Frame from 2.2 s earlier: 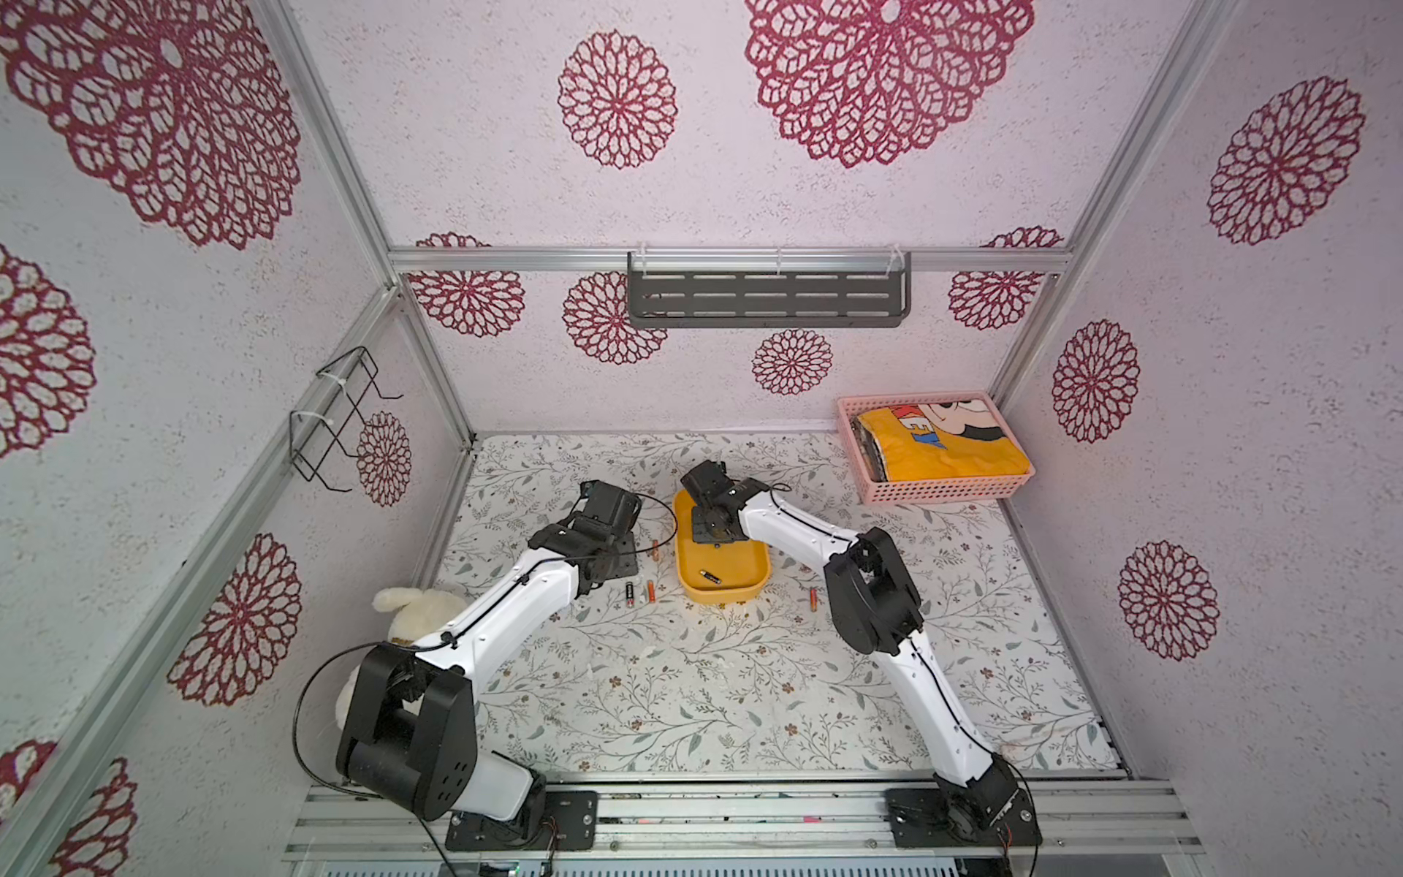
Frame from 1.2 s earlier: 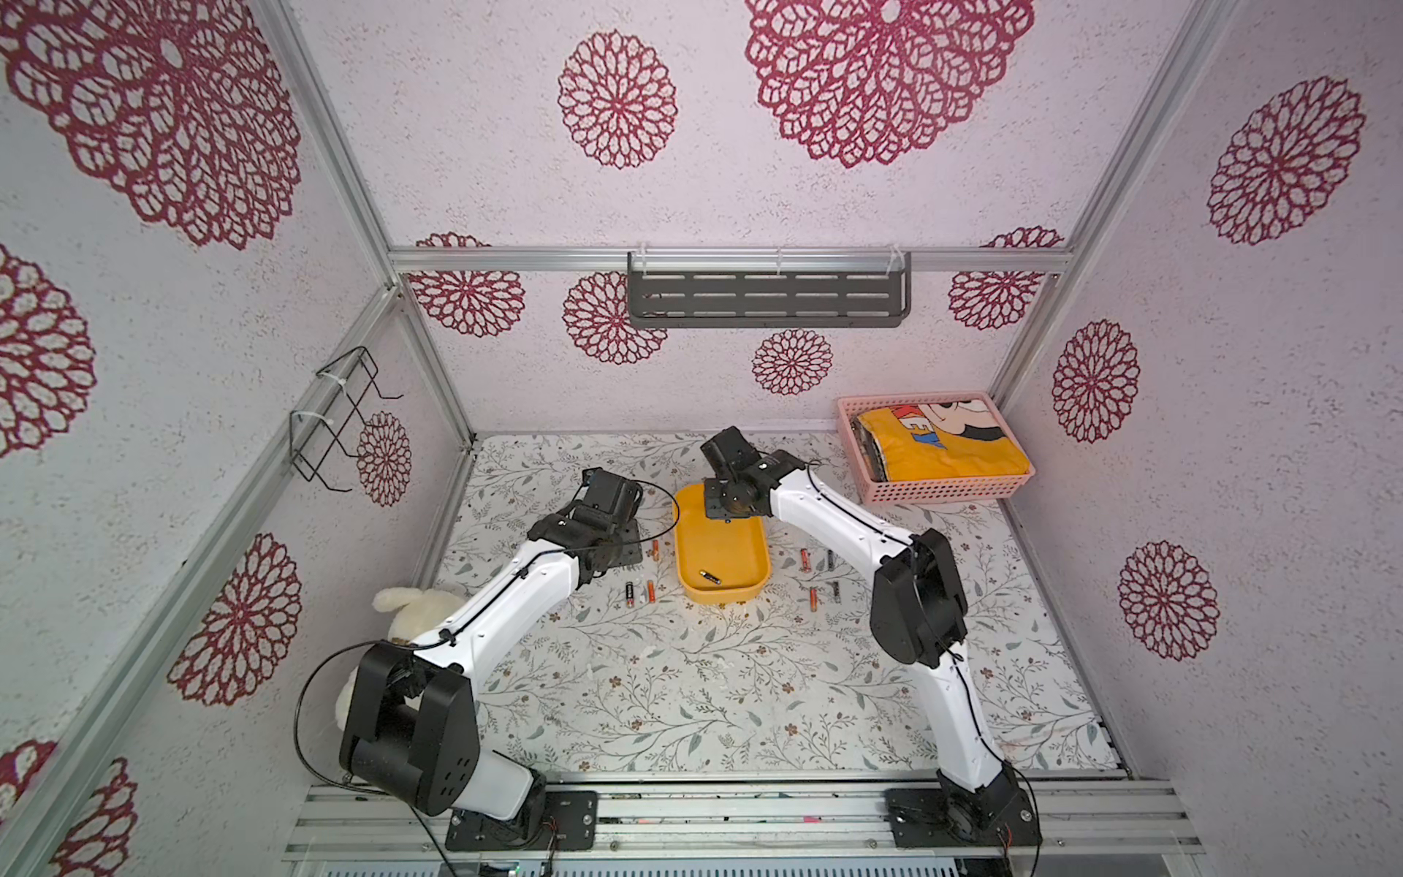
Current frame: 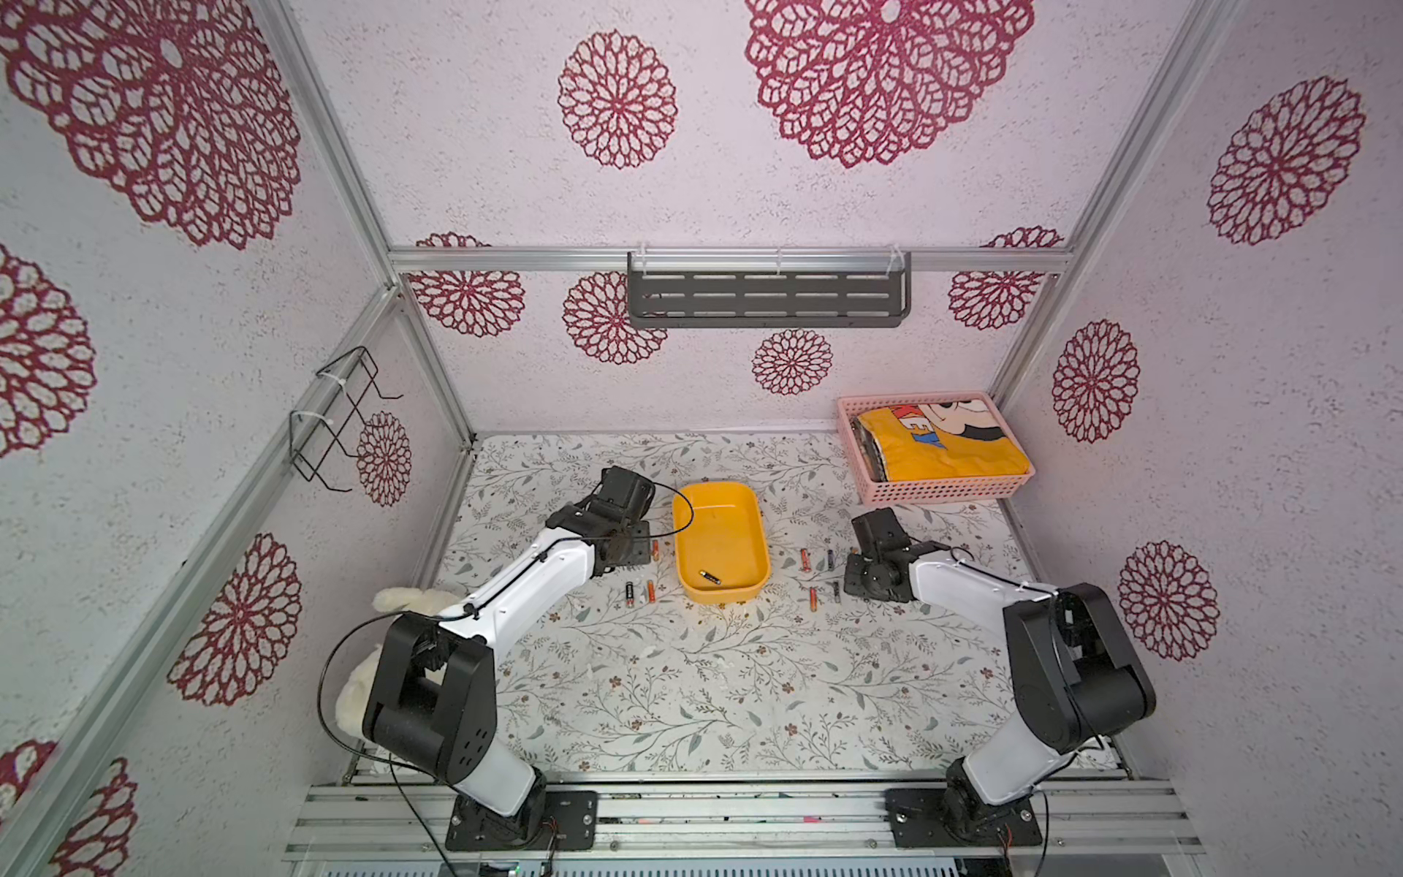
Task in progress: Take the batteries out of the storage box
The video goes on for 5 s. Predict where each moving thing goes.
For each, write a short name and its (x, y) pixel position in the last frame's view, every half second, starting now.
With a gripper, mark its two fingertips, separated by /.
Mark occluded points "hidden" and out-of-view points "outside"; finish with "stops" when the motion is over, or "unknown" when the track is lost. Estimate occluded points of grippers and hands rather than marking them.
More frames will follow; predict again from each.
robot's left gripper: (607, 548)/(639, 545) (618, 541)/(650, 543) (686, 537)/(710, 552) (725, 564)/(741, 579) (720, 591)/(732, 605) (720, 584)/(720, 584) (717, 533)/(717, 533) (643, 531)/(654, 530) (642, 556)/(654, 554) (640, 553)/(653, 550) (637, 545)/(651, 543)
robot's right gripper: (863, 582)/(868, 583) (860, 588)/(867, 589) (852, 584)/(872, 587) (852, 535)/(883, 540) (859, 545)/(891, 551) (881, 539)/(913, 548) (870, 535)/(901, 543) (760, 544)/(789, 543) (758, 566)/(774, 565) stops

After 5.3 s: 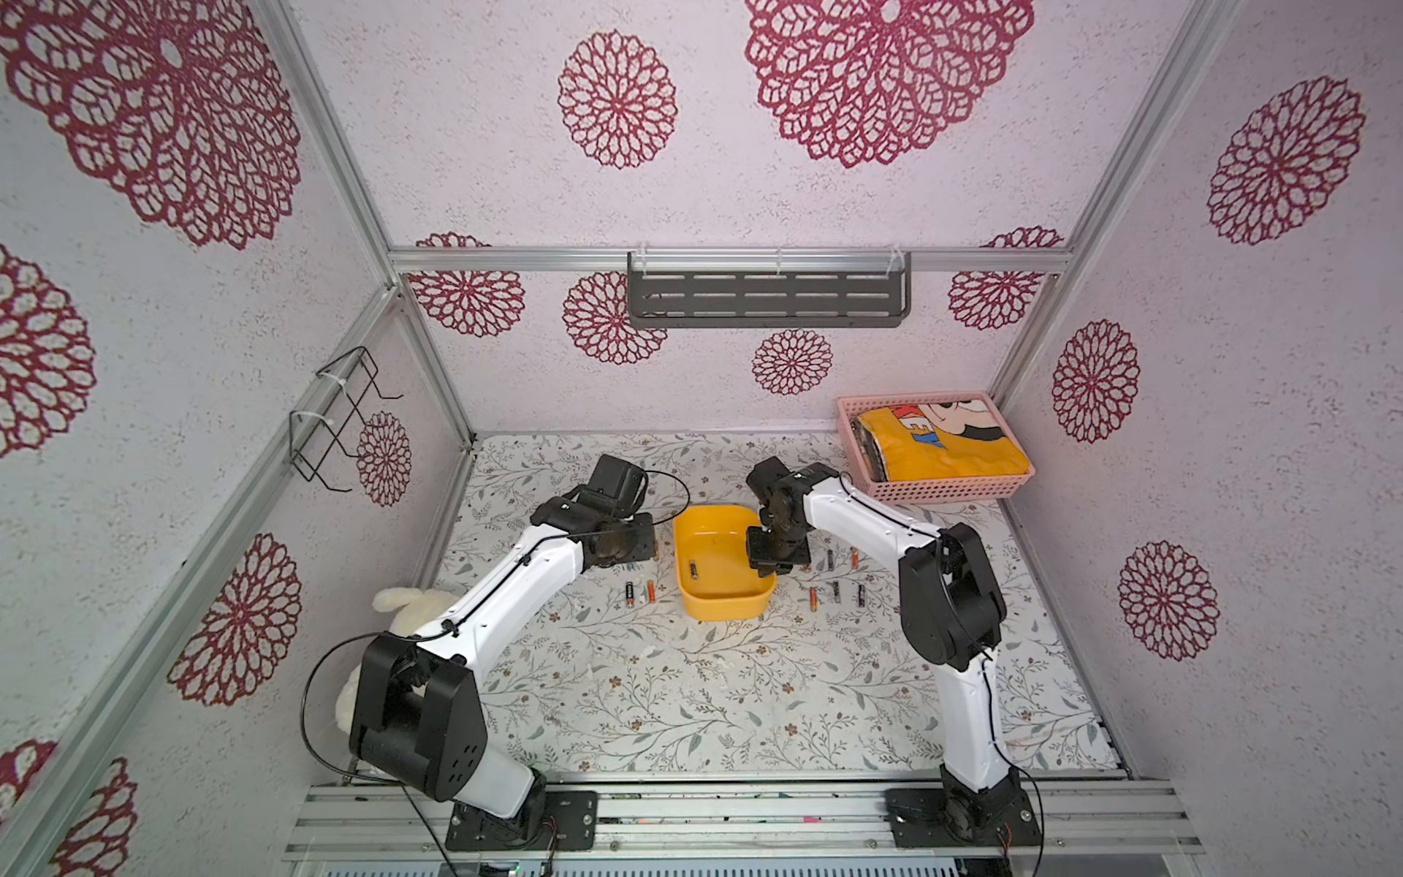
small black battery: (693, 570) (709, 559) (720, 549) (715, 538) (715, 531) hidden hidden hidden hidden (690, 547) (688, 548)
robot's left gripper: (630, 545)/(644, 543) (628, 540)/(643, 538) (627, 538)/(643, 536) (633, 543)/(651, 540) (692, 507)/(711, 513) (715, 511)/(733, 524) (718, 513)/(734, 532) (714, 524)/(727, 543) (718, 529)/(727, 541) (702, 510)/(726, 517) (690, 543)/(716, 546)
robot's right gripper: (760, 576)/(763, 576) (764, 575)/(768, 575) (768, 583)/(772, 583) (763, 583)/(766, 583) (750, 575)/(768, 577) (793, 523)/(823, 527) (826, 530)/(856, 534) (840, 530)/(869, 532) stops

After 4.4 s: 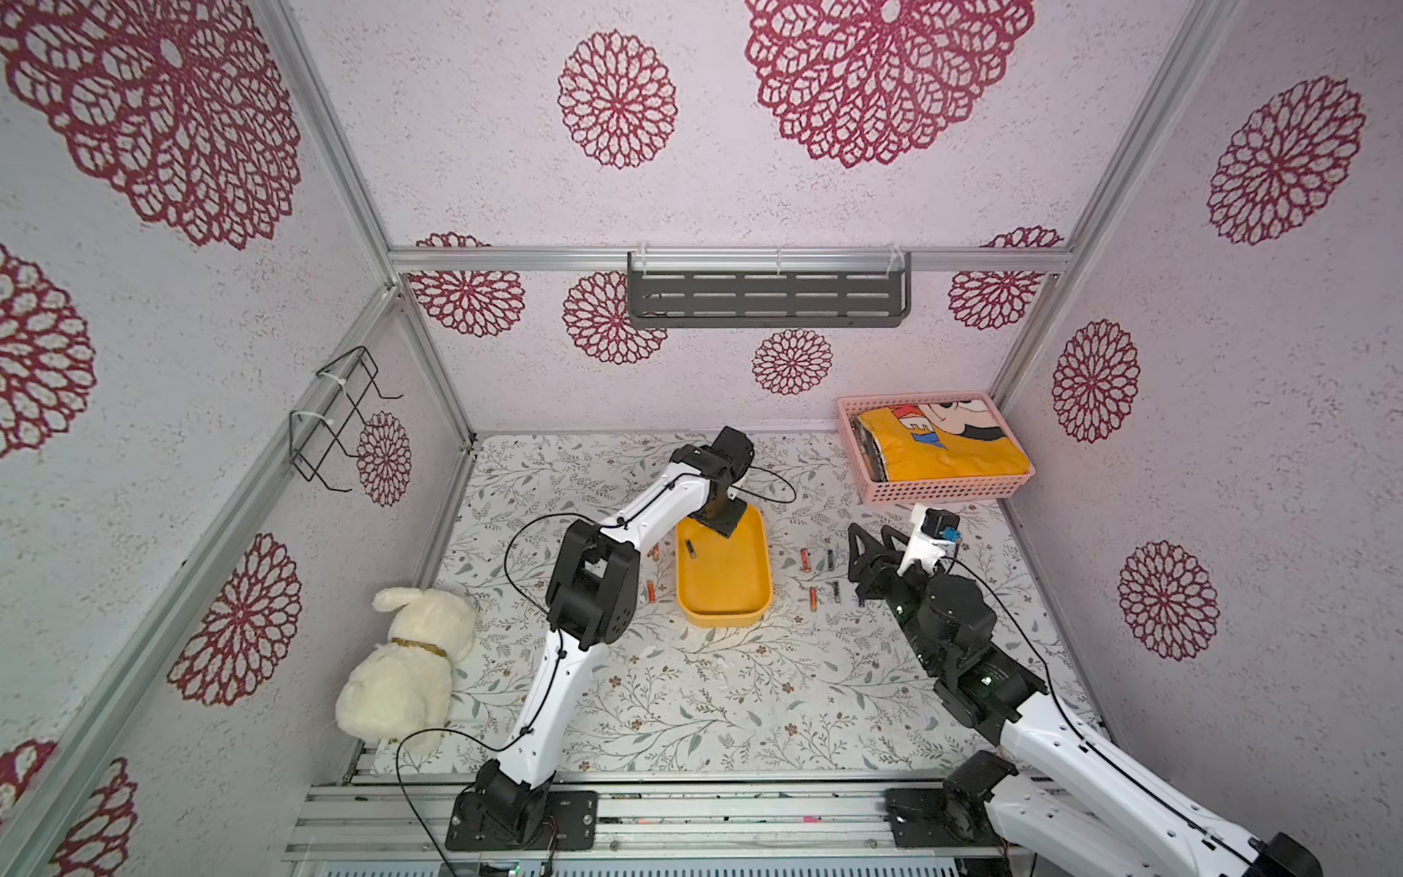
robot's left gripper: (709, 516)/(730, 528) (690, 536)/(717, 539) (686, 554)/(712, 557) (691, 555)/(709, 557) (692, 548)/(710, 549) (688, 539)/(708, 540) (684, 553)/(703, 553) (688, 548)/(704, 547) (694, 545)/(696, 544) (694, 535)/(696, 535) (622, 546)/(624, 546)
robot's right gripper: (850, 527)/(882, 529) (846, 526)/(878, 528) (848, 525)/(879, 527) (861, 527)/(893, 529) (859, 528)/(892, 530) (859, 529)/(892, 531) (862, 533)/(894, 535) (867, 532)/(901, 535) (819, 547)/(849, 540) (798, 553)/(826, 542) (739, 564)/(763, 544)

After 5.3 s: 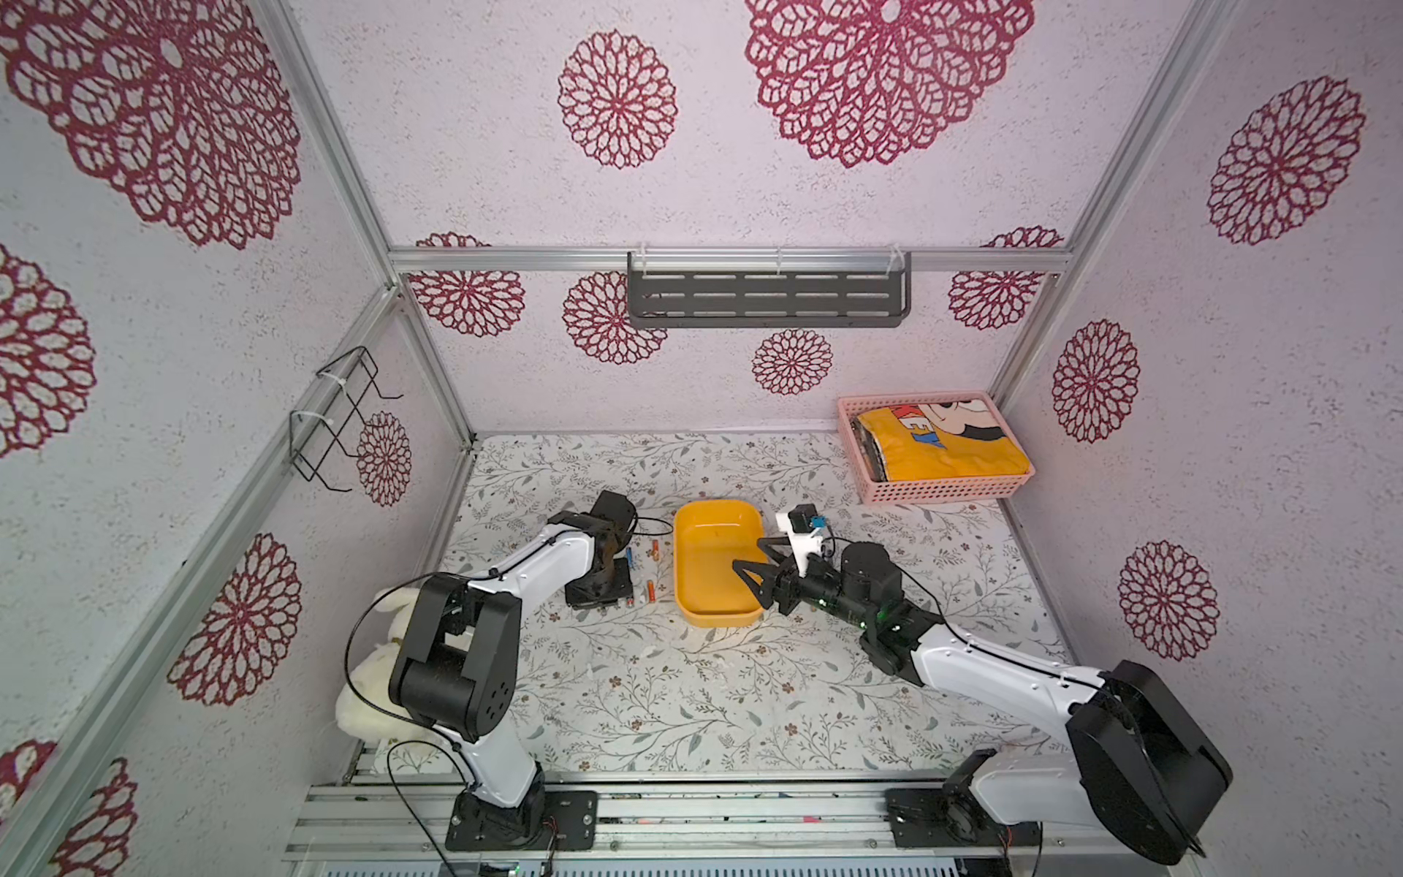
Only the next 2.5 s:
robot's left gripper: (602, 602)/(604, 602) (604, 590)/(606, 590) (592, 588)/(613, 586) (525, 516)/(584, 505) (478, 569)/(534, 555) (483, 536)/(537, 525)
robot's right gripper: (732, 565)/(756, 544) (737, 562)/(762, 540) (753, 550)/(787, 527) (873, 521)/(934, 528) (904, 553)/(963, 562) (906, 545)/(964, 552)

